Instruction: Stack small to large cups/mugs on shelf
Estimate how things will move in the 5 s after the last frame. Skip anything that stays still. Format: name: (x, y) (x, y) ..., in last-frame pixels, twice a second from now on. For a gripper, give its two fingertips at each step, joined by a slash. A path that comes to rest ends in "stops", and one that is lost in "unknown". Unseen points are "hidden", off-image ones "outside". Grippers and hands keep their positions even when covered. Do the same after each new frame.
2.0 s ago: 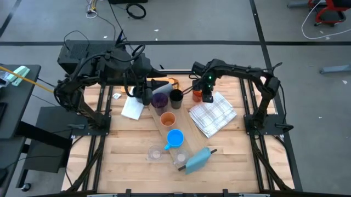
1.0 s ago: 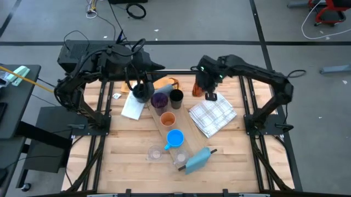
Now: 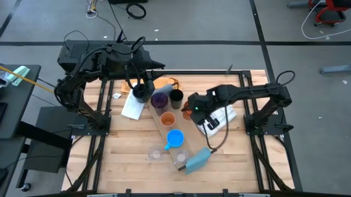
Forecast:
amber translucent glass: (191, 111) (189, 114) (186, 115) stops
robot's left gripper: (165, 66)/(167, 72) (165, 66)/(167, 72) (165, 66)/(167, 72) (165, 65)/(167, 71) (165, 65)/(167, 71) (165, 66)/(167, 71) (165, 66)/(167, 72) (165, 66)/(167, 72) (151, 70)/(154, 75) (156, 67)/(158, 73) (138, 57)/(139, 64)
robot's right gripper: (196, 117)/(196, 116) (193, 119)/(193, 119) (189, 120)/(189, 120) (188, 120)/(188, 120) (187, 119)/(187, 119) (188, 120)/(188, 120) (189, 122)/(187, 119) (188, 117)/(185, 113) (190, 119)/(188, 114) (184, 112)/(183, 107) (173, 62)/(173, 58)

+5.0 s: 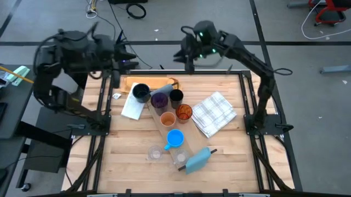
robot's left gripper: (138, 57)/(139, 64) (128, 55)/(129, 62) (122, 56)/(125, 62) (124, 59)/(126, 63) (124, 59)/(127, 64) (123, 61)/(125, 66) (131, 68)/(133, 73) (130, 83)/(131, 88) (128, 83)/(128, 90) (129, 84)/(128, 90) (132, 84)/(131, 90)
robot's right gripper: (173, 62)/(173, 58) (163, 60)/(163, 57) (157, 67)/(157, 64) (156, 71)/(156, 68) (152, 73)/(154, 73) (149, 81)/(150, 80) (157, 65)/(157, 62) (174, 53)/(174, 50) (175, 58)/(176, 56) (178, 61)/(178, 58) (178, 61)/(178, 59)

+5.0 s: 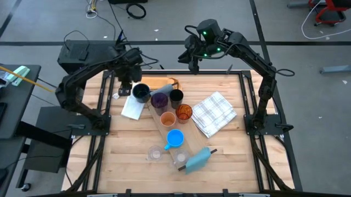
large navy mug: (142, 93) (142, 93) (142, 93) (142, 93) (142, 93) (142, 93) (142, 91) (141, 72) (145, 64) (152, 71) (154, 71)
robot's left gripper: (132, 84)/(131, 90) (133, 79)/(136, 84) (133, 80)/(137, 84) (134, 85)/(138, 88) (135, 87)/(138, 90) (136, 89)/(137, 91) (138, 87)/(138, 87) (133, 63)/(134, 64) (137, 61)/(138, 61) (147, 66)/(147, 67) (147, 65)/(148, 66)
robot's right gripper: (178, 61)/(178, 59) (178, 62)/(178, 59) (178, 62)/(178, 59) (178, 62)/(178, 59) (177, 61)/(178, 59) (177, 62)/(177, 60) (177, 62)/(177, 60) (177, 62)/(177, 60) (173, 69)/(172, 66) (170, 73)/(170, 69) (170, 77)/(169, 71)

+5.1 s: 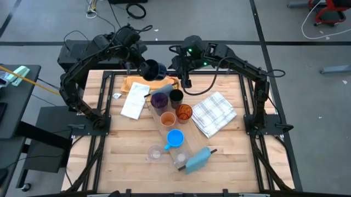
large navy mug: (154, 71) (155, 70) (155, 70) (156, 65) (157, 60) (169, 54) (194, 72) (207, 95) (207, 115) (209, 124) (207, 126)
robot's left gripper: (148, 65)/(148, 66) (149, 64)/(149, 65) (149, 64)/(149, 65) (152, 58)/(154, 61) (150, 44)/(152, 47) (135, 34)/(138, 37) (135, 33)/(138, 35) (136, 33)/(138, 36) (138, 36)/(140, 38) stops
robot's right gripper: (169, 76)/(168, 69) (168, 78)/(167, 71) (165, 74)/(165, 72) (166, 72)/(166, 70) (167, 70)/(167, 68) (172, 70)/(172, 70) (193, 82)/(193, 82) (210, 117)/(209, 116) (207, 130)/(207, 130) (212, 139)/(211, 139) (210, 138)/(209, 138)

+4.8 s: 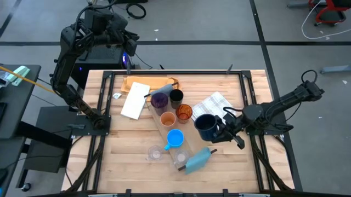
large navy mug: (207, 127) (206, 124) (207, 117) (209, 112) (208, 115) (205, 121) (202, 122) (199, 125) (197, 126) stops
robot's right gripper: (212, 141)/(211, 141) (210, 136)/(209, 136) (207, 130)/(206, 129) (206, 128)/(206, 127) (205, 130)/(205, 129) (206, 138)/(206, 137) (205, 139)/(205, 138) (200, 141)/(200, 141) (200, 142)/(200, 142) (201, 143)/(201, 143) (202, 144)/(202, 144)

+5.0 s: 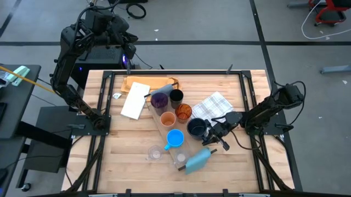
large navy mug: (197, 129) (193, 130) (192, 130) stops
robot's left gripper: (137, 38)/(138, 39) (137, 38)/(138, 39) (137, 39)/(138, 40) (137, 39)/(138, 40) (137, 39)/(138, 41) (137, 40)/(138, 41) (136, 40)/(138, 41) (136, 40)/(138, 41) (136, 40)/(138, 42) (139, 49)/(140, 50) (146, 84)/(147, 86)
robot's right gripper: (202, 144)/(202, 144) (199, 144)/(199, 144) (197, 146)/(196, 146) (197, 146)/(195, 144) (199, 144)/(197, 141) (199, 144)/(197, 141) (199, 143)/(197, 140) (202, 140)/(200, 137) (208, 138)/(207, 135) (223, 128)/(221, 126) (228, 118)/(227, 115)

